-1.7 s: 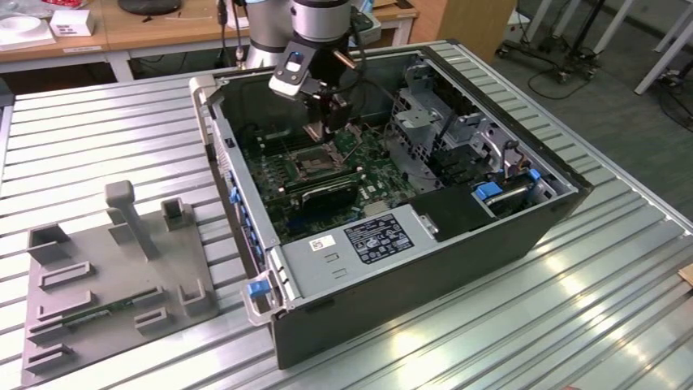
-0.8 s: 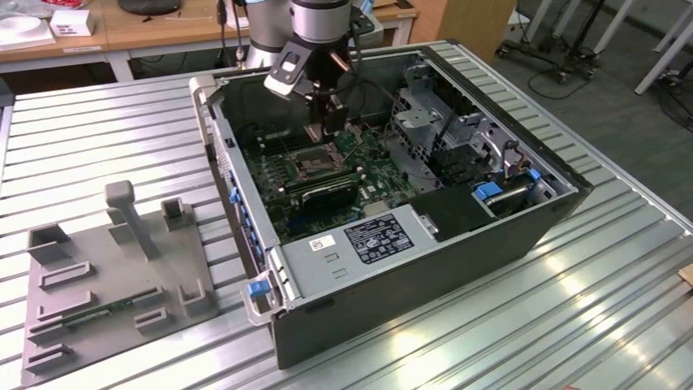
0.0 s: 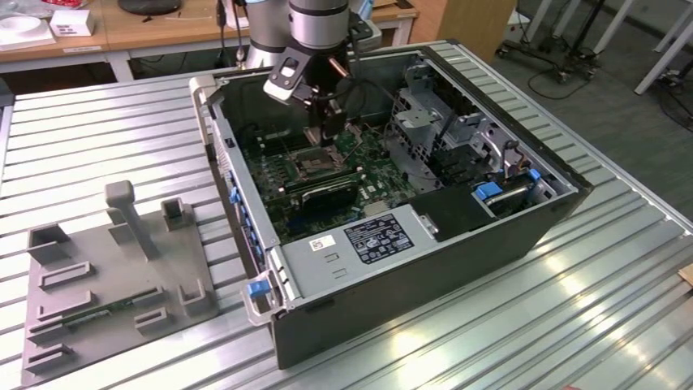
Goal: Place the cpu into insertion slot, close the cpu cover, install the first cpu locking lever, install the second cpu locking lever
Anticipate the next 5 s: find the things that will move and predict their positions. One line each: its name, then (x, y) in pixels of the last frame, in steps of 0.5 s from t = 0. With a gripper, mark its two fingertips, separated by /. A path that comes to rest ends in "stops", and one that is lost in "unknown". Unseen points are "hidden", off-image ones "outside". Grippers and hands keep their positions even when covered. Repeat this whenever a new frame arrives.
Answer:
silver CPU chip: (318, 134) (318, 136) (318, 138) (317, 140) (317, 141) (317, 143) (317, 146) stops
gripper: (329, 149)/(318, 133) (328, 151)/(318, 135) (328, 153)/(318, 137) (327, 155)/(317, 139) (328, 155)/(318, 139) (328, 157)/(317, 141) (327, 160)/(317, 143) stops

